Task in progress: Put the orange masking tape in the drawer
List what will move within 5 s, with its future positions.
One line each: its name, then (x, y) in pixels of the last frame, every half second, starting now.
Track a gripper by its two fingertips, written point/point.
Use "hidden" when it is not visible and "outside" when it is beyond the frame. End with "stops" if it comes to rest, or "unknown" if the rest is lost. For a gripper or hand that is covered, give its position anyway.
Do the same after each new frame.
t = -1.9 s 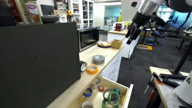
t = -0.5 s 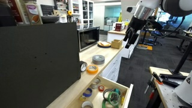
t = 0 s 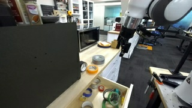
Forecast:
gripper: (117, 48)/(121, 56) (105, 53)/(108, 61) (102, 55)/(104, 63) (102, 56)/(105, 63) (99, 61)/(102, 69) (94, 64)/(97, 71) (92, 64)/(95, 71) (94, 65)/(96, 72) (93, 67)/(96, 74) (93, 69)/(95, 75) (93, 71)/(94, 73)

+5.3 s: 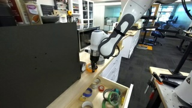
orange masking tape roll: (92, 68) (92, 65) (95, 64) (101, 70) (104, 76) (103, 83) (102, 91) (101, 94) stops
gripper: (93, 70)/(93, 72) (91, 66)/(92, 67) (97, 67)/(98, 69) (104, 73)/(105, 74) (108, 79)/(109, 81) (107, 86)/(109, 87) (107, 95)/(108, 97) (104, 98)/(106, 99) (101, 91)/(105, 95) (98, 80)/(104, 87) (98, 69)/(104, 76)

